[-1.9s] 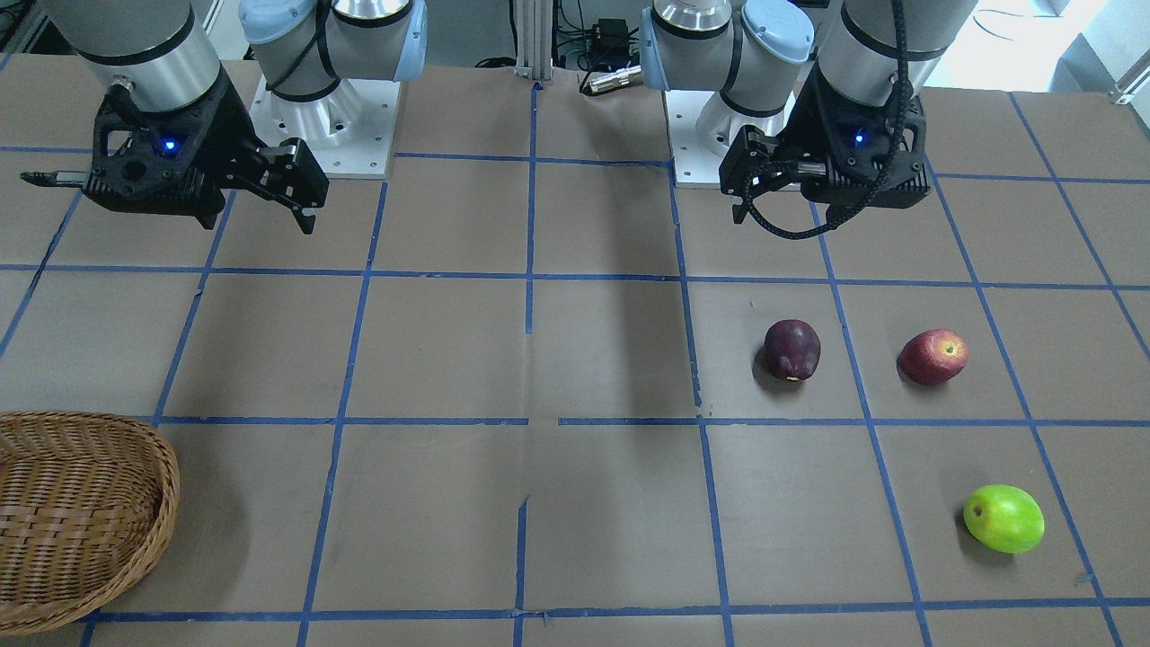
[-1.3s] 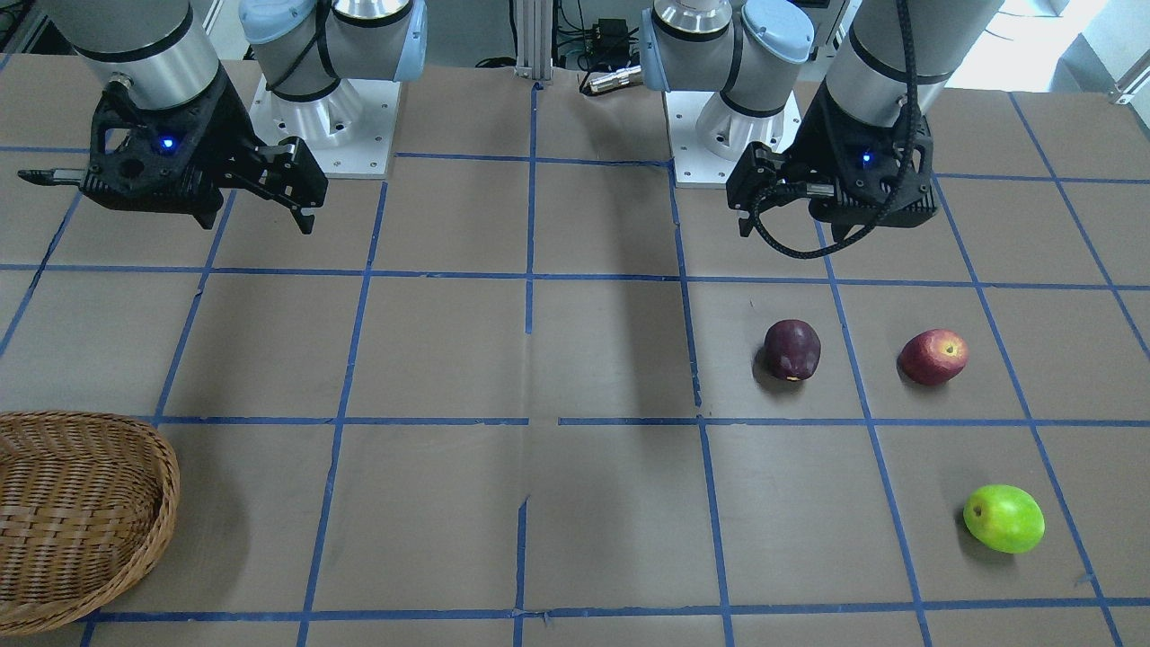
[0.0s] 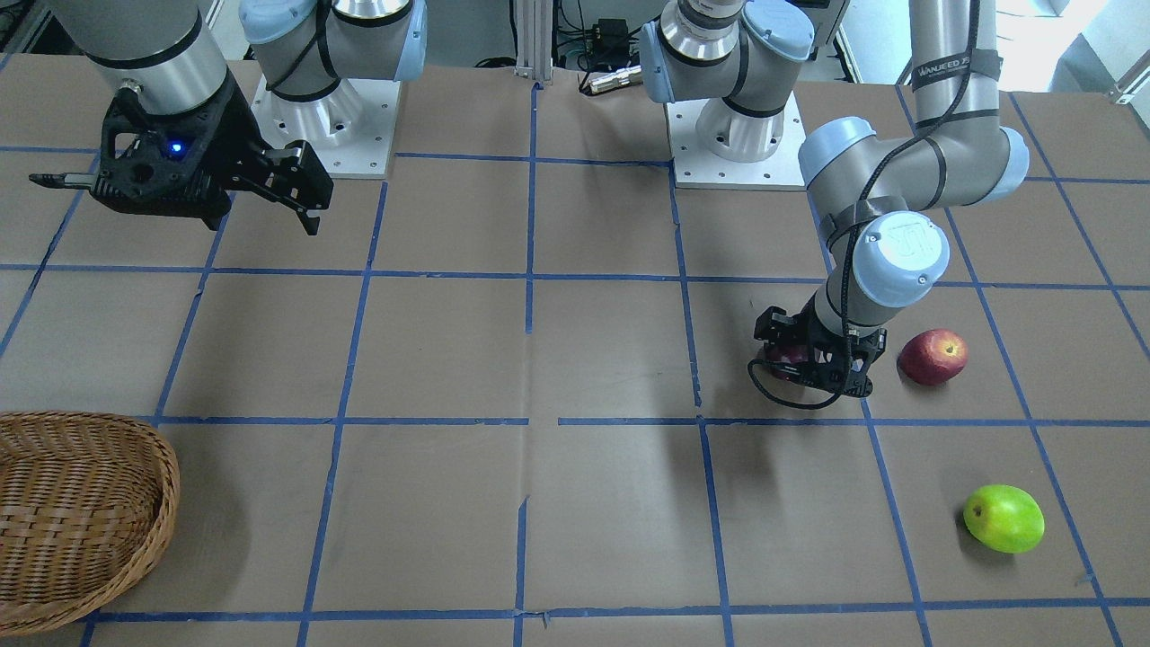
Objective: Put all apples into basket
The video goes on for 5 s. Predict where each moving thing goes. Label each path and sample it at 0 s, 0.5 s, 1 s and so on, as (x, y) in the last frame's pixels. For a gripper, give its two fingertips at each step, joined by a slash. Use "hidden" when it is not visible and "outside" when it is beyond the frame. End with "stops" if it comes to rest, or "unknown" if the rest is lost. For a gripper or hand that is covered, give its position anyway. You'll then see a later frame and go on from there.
dark purple apple: (791, 349) (789, 355) (782, 362) (671, 383) (570, 401) (554, 406) (538, 411) stops
robot's left gripper: (832, 359)/(769, 345) (821, 357)/(764, 344) (807, 364)/(755, 360) (712, 378)/(659, 382) (596, 397)/(542, 402) (569, 401)/(515, 404) (616, 389)/(548, 390) (827, 367)/(753, 362) (950, 329)/(880, 319) (981, 334)/(917, 321) (972, 352)/(911, 338)
robot's right gripper: (313, 230)/(224, 225) (313, 230)/(223, 225) (311, 229)/(223, 224) (311, 229)/(222, 224) (312, 230)/(223, 225) (313, 230)/(225, 225) (320, 244)/(233, 240) (372, 279)/(290, 280) (486, 353)/(410, 360) (543, 398)/(474, 404) (553, 410)/(486, 416)

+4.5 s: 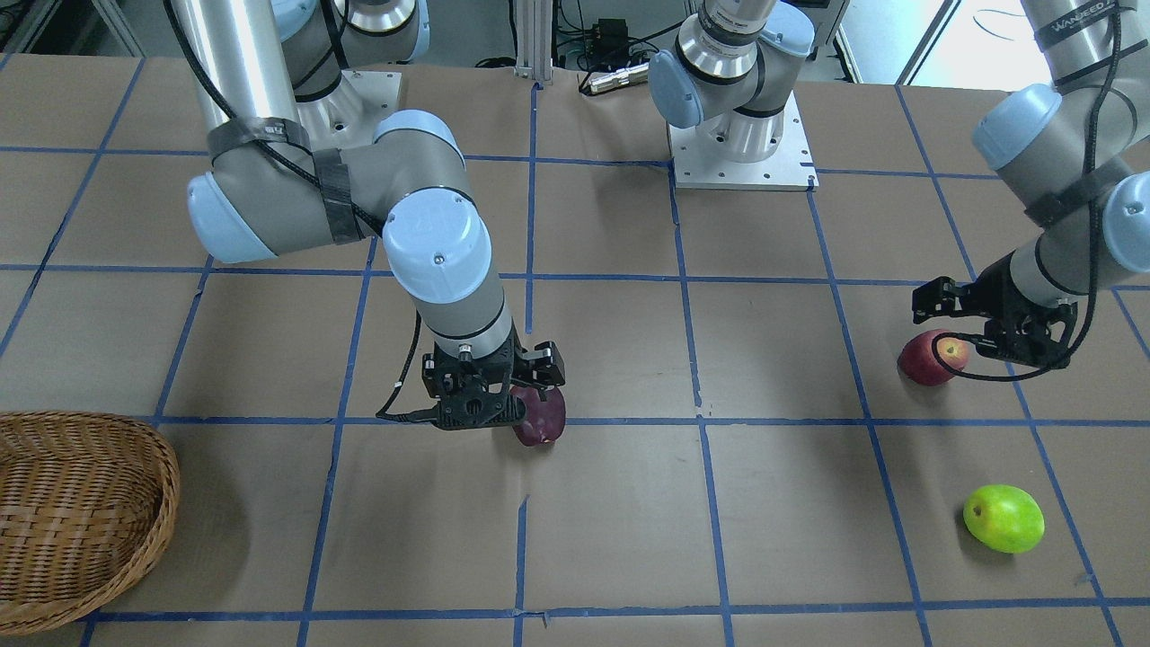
dark purple apple: (535, 415) (535, 416) (534, 416) (534, 417) (534, 418) (480, 431) (360, 451) (129, 462) hidden hidden hidden
red apple: (933, 356) (932, 357) (931, 358) (928, 363) (914, 378) (848, 387) (733, 393) (597, 413) (572, 414) (547, 415) (528, 415)
robot's left gripper: (980, 332)/(915, 319) (973, 351)/(912, 337) (963, 359)/(904, 344) (955, 361)/(902, 348) (950, 374)/(899, 366) (883, 384)/(828, 382) (756, 386)/(701, 389) (618, 397)/(567, 408) (557, 396)/(508, 415) (566, 390)/(506, 413) (732, 399)/(663, 410)
robot's right gripper: (541, 394)/(471, 400) (552, 410)/(486, 417) (561, 408)/(496, 414) (567, 407)/(504, 412) (563, 403)/(501, 407) (555, 407)/(501, 410) (406, 443)/(348, 433) (179, 453)/(118, 438) (28, 430)/outside (4, 480)/outside outside

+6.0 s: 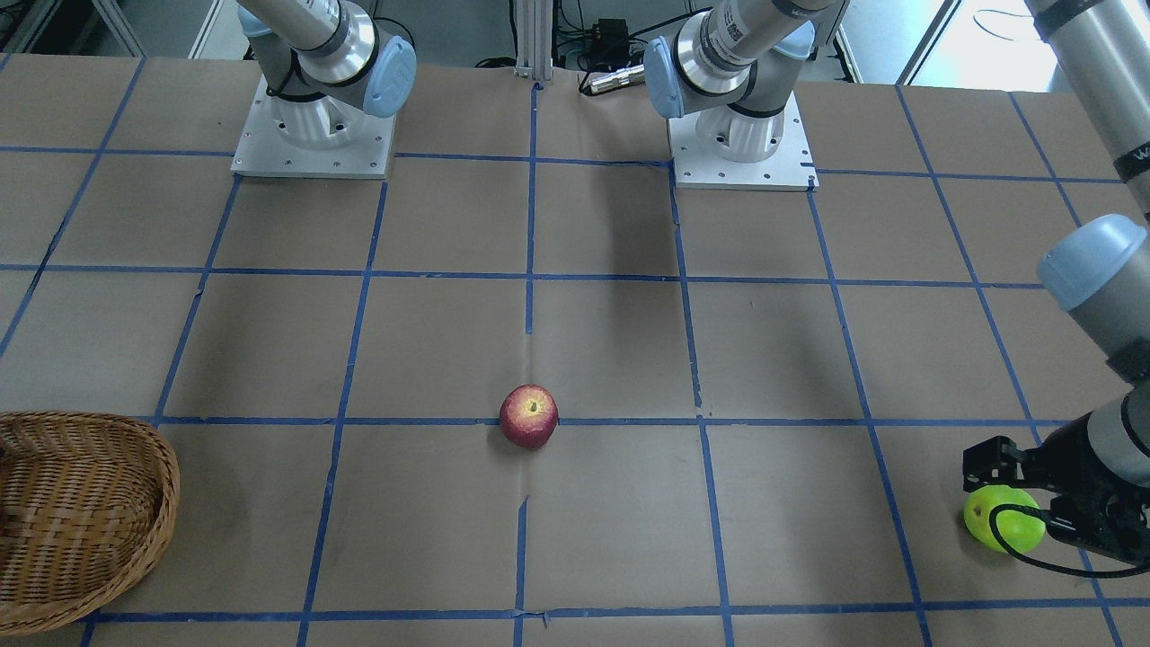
red apple: (528, 415) (528, 415) (528, 415) (528, 415) (528, 418) (528, 421) (512, 430) (489, 440) (306, 455) (75, 471) (17, 492)
green apple: (1003, 518) (1003, 518) (1004, 518) (1008, 519) (997, 511) (978, 500) (912, 478) (828, 453) (707, 440) (574, 430) (526, 411)
robot's left gripper: (1048, 507)/(967, 483) (1059, 517)/(983, 495) (1049, 517)/(977, 498) (1043, 509)/(977, 494) (1030, 508)/(977, 498) (1005, 488)/(952, 478) (941, 455)/(890, 450) (846, 431)/(793, 433) (756, 415)/(703, 423) (603, 411)/(552, 424) (531, 377)/(482, 389)
robot's right gripper: outside (86, 424)/outside (337, 422)/(261, 408) (492, 405)/(426, 387) (539, 411)/(476, 393) (563, 415)/(501, 398) (561, 418)/(503, 402) (537, 432)/(484, 416) (362, 472)/(302, 445) (110, 482)/(41, 460) (36, 495)/outside

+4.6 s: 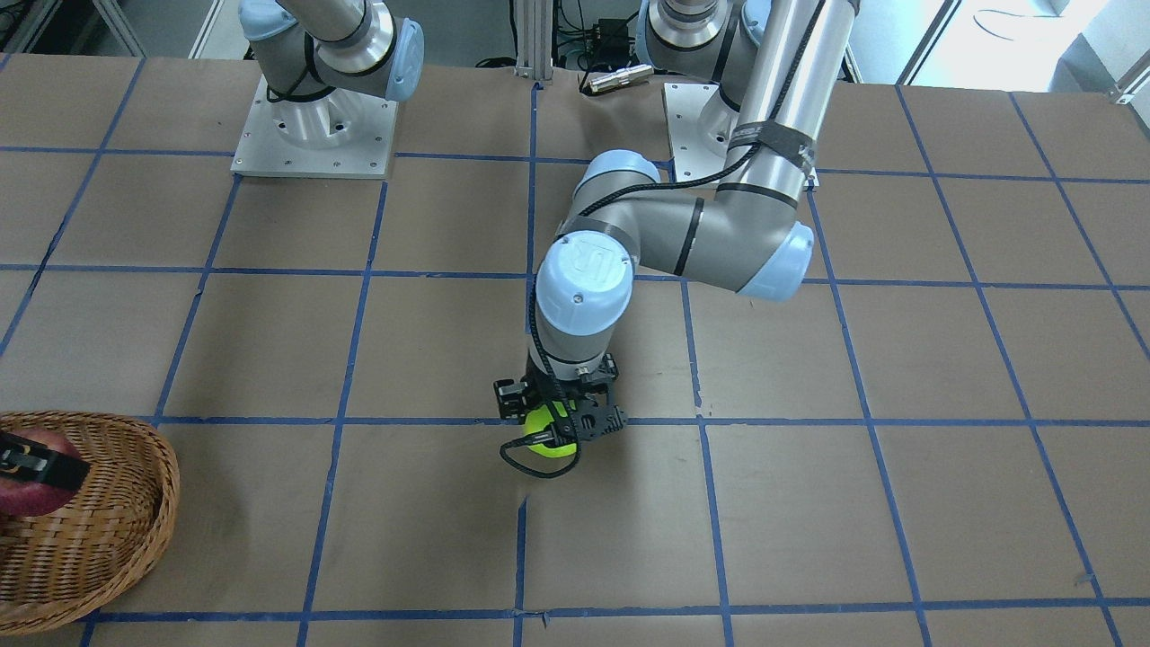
red apple: (32, 474) (13, 496) (7, 512) (11, 522) stops
green apple: (550, 428) (520, 407) (509, 398) (509, 397) (509, 397) (509, 397) (509, 398) (511, 400) (512, 402) (512, 404) (411, 422)
robot's left gripper: (578, 404)/(527, 417) (533, 374)/(482, 387) (549, 364)/(485, 378) (621, 296)/(549, 307) (736, 219)/(665, 216) (779, 211)/(696, 200) (800, 234)/(713, 220) (806, 232)/(719, 219) stops
robot's right gripper: (84, 479)/(14, 458) (33, 501)/outside (47, 508)/outside (44, 504)/outside (73, 463)/outside (320, 412)/(236, 407) (505, 374)/(430, 381) (532, 386)/(465, 394) (541, 387)/(476, 395) (543, 389)/(480, 396) (515, 403)/(464, 408)

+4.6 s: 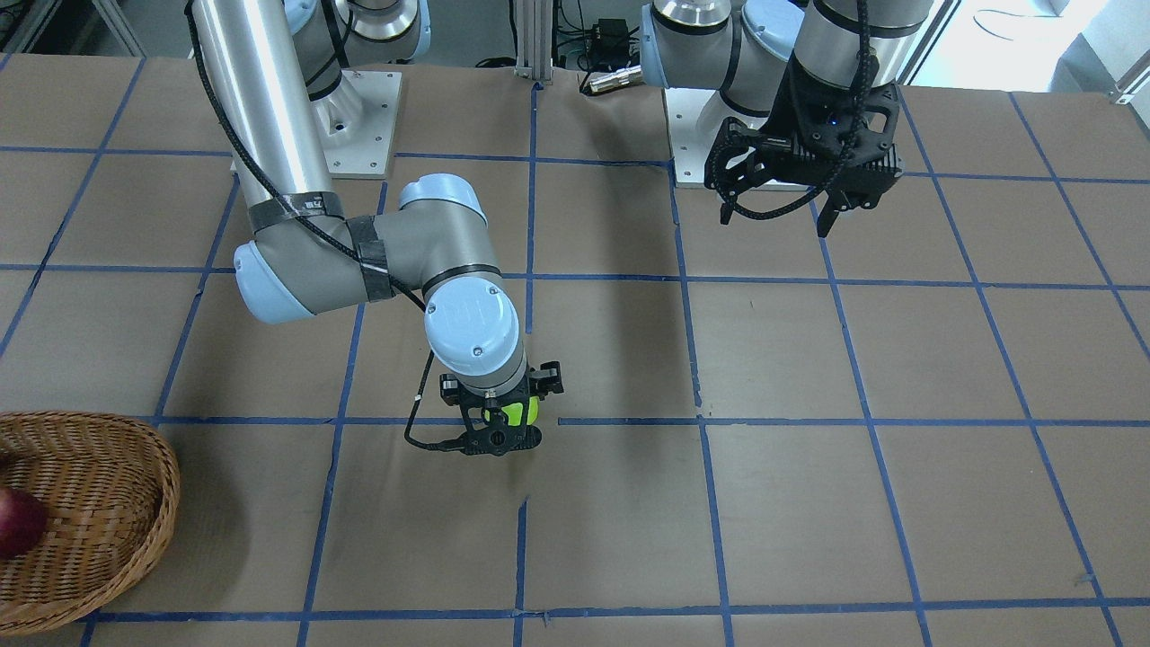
green apple: (512, 404) (387, 427) (263, 449) (142, 467) (74, 477) (83, 478) (92, 480) stops
robot's right gripper: (540, 392)/(478, 398) (508, 407)/(457, 411) (359, 443)/(295, 440) (146, 469)/(76, 463) (94, 483)/(29, 476) (103, 485)/(40, 481) (111, 490)/(29, 486) (135, 430)/(44, 428) (293, 297)/(200, 290) (350, 230)/(265, 228) (320, 234)/(235, 231)

